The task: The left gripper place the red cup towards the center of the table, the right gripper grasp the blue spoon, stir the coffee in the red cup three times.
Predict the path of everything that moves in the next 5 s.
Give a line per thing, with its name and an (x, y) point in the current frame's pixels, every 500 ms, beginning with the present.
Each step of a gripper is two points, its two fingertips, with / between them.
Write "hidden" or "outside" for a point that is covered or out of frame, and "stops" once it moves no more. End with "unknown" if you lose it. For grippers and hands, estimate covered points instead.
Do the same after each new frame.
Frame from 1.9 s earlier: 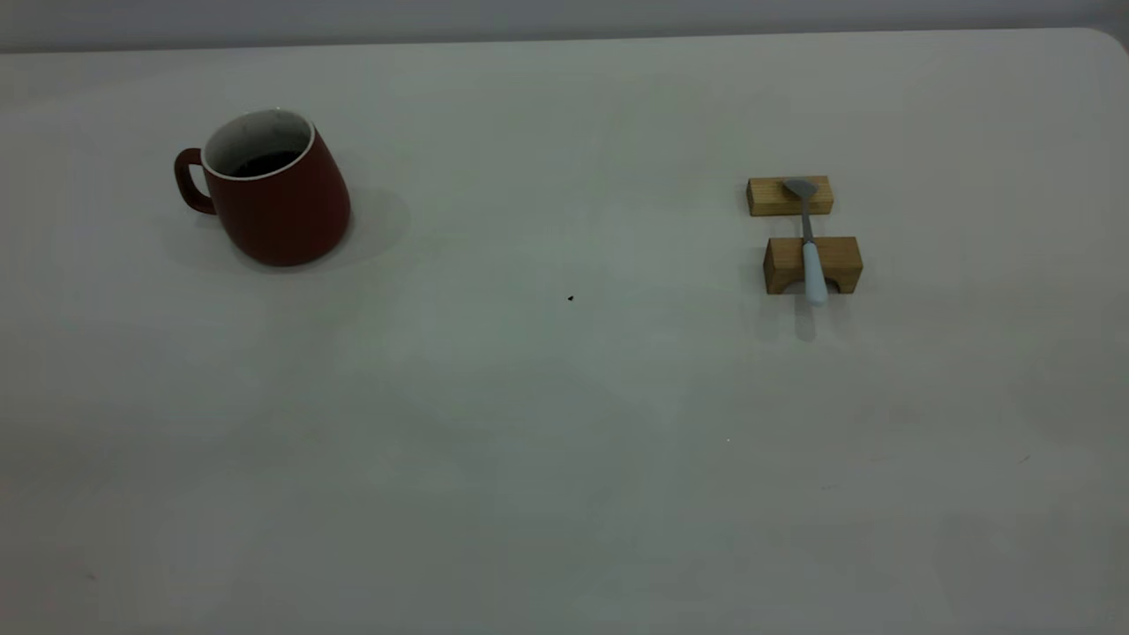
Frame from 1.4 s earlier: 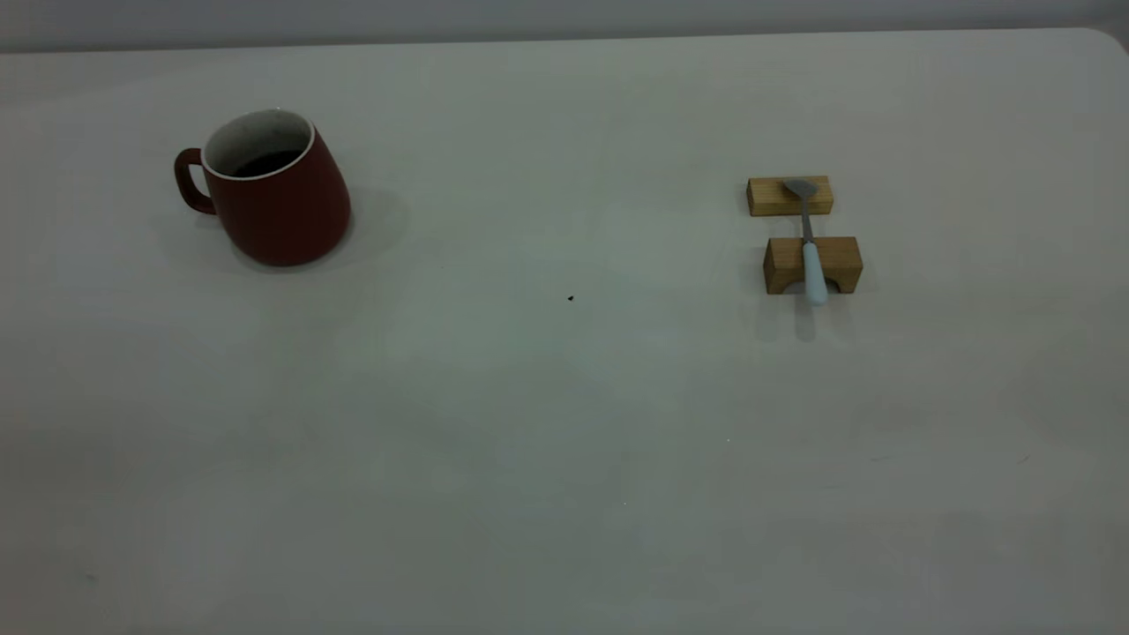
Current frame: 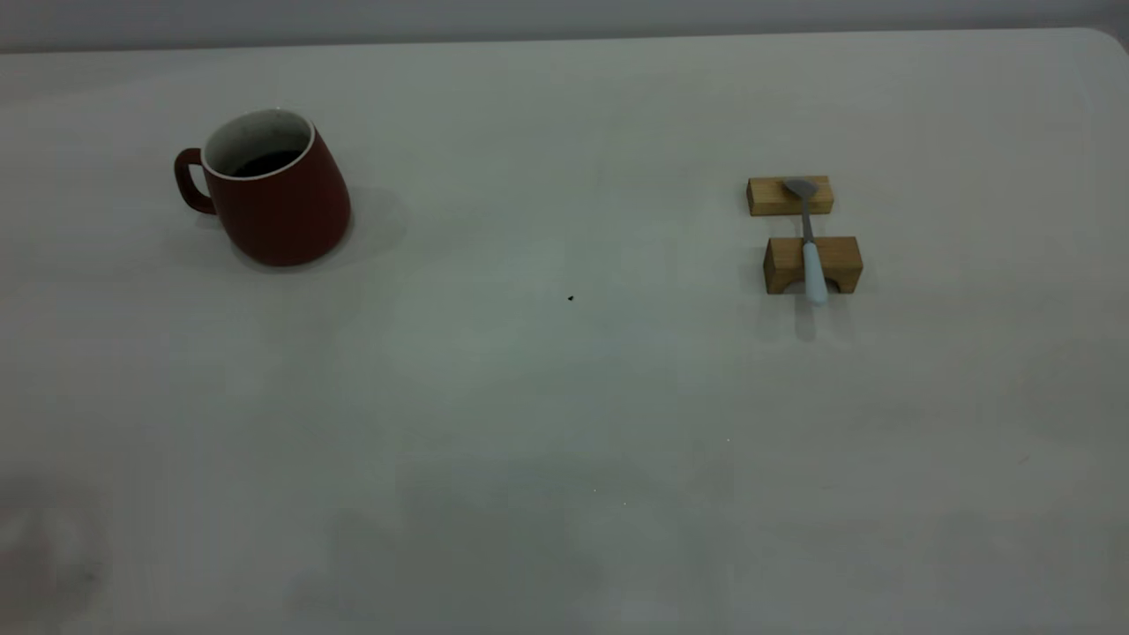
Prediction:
red cup: (268, 187) (268, 187) (268, 187) (268, 187) (295, 187) (397, 185) (497, 182) (531, 183) stops
robot's left gripper: outside outside outside/(23, 91) (136, 116)/(133, 153) (225, 150)/(212, 189) (348, 163)/(335, 202) (475, 178)/(463, 220) (482, 138)/(474, 181) outside outside outside

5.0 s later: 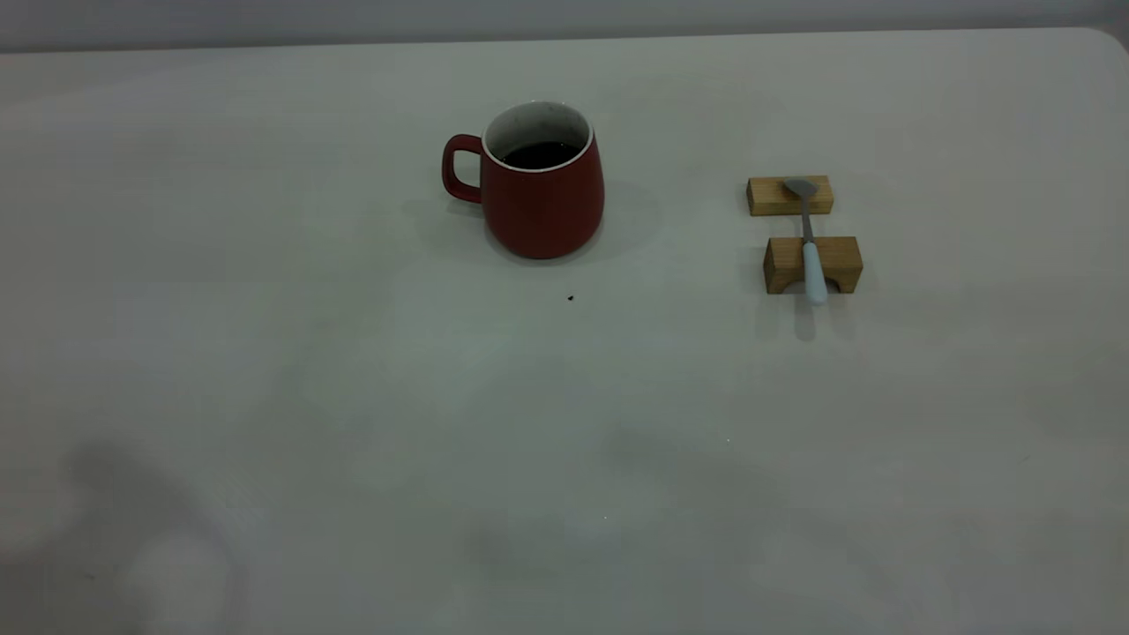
robot's right gripper: outside outside outside outside outside outside (937, 143)/(1015, 161) (809, 230)/(878, 247) (780, 262)/(849, 275) (777, 275)/(844, 287) (781, 309)/(844, 320)

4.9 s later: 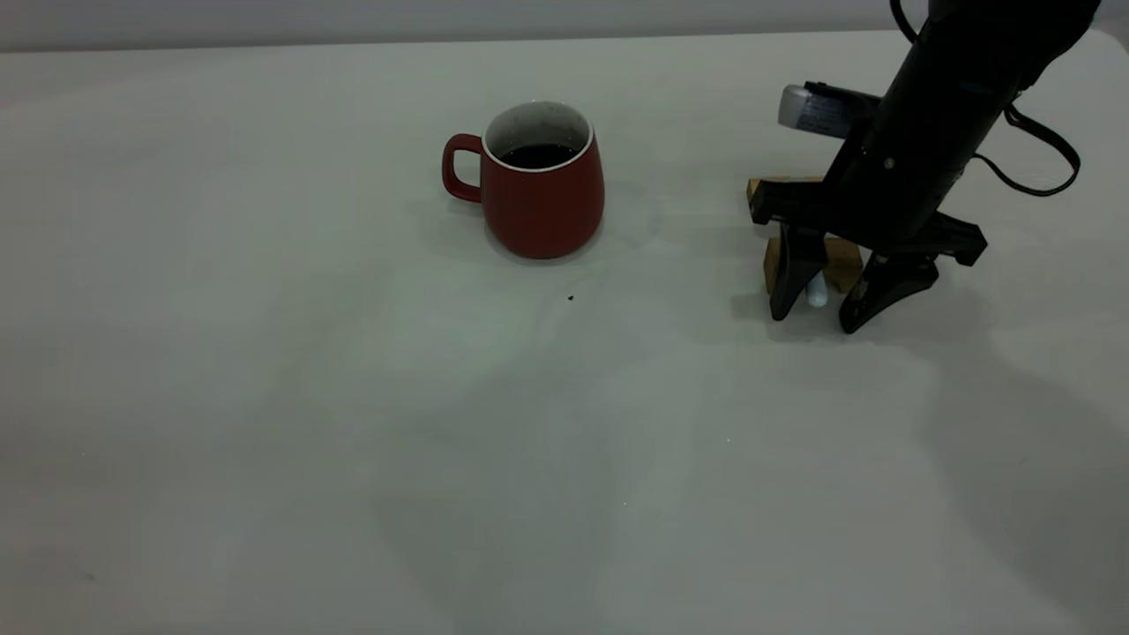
blue-handled spoon: (808, 242) (819, 223) (741, 138) hidden hidden (496, 4) (544, 77) (518, 107) (537, 113) (550, 122) (512, 120)
robot's right gripper: (779, 309)/(846, 320) (806, 321)/(821, 323) (765, 204)/(781, 210) (497, 41)/(508, 63) outside outside (476, 12)/(474, 23) (458, 68)/(456, 79) (500, 39)/(498, 51) (497, 71)/(495, 83) (456, 64)/(454, 76)

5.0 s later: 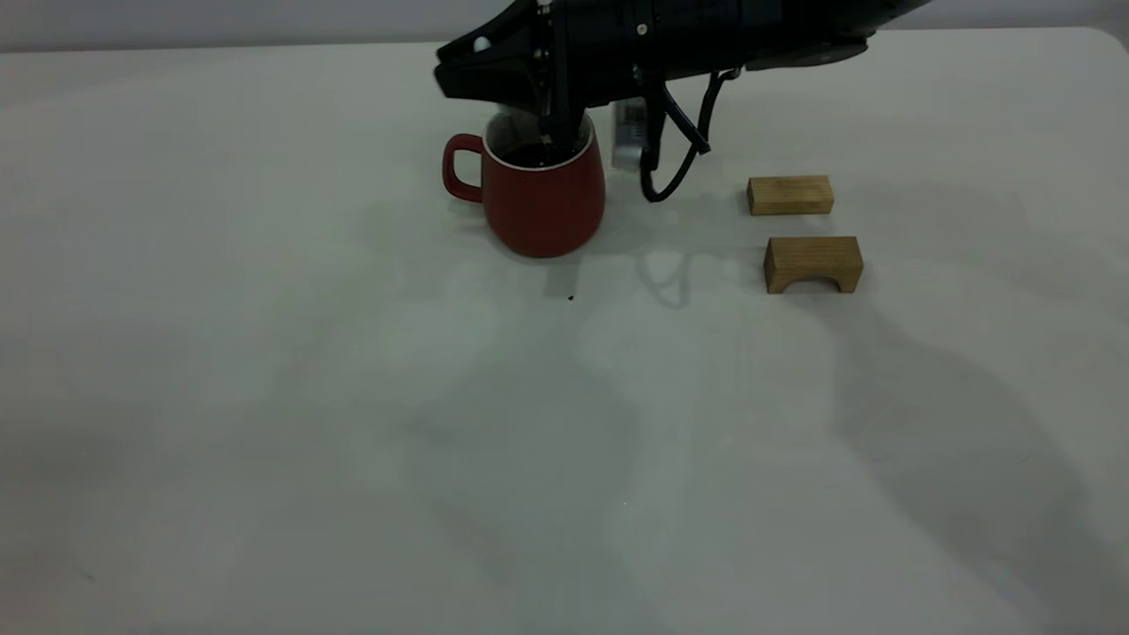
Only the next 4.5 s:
blue-handled spoon: (506, 120) (567, 118) (492, 106) (534, 105) (510, 141) (516, 158) stops
robot's right gripper: (449, 65)/(447, 78) (519, 69)/(516, 80) (439, 49)/(438, 61) (482, 48)/(480, 60) (464, 39)/(467, 96) (547, 119)/(595, 160) outside outside outside outside

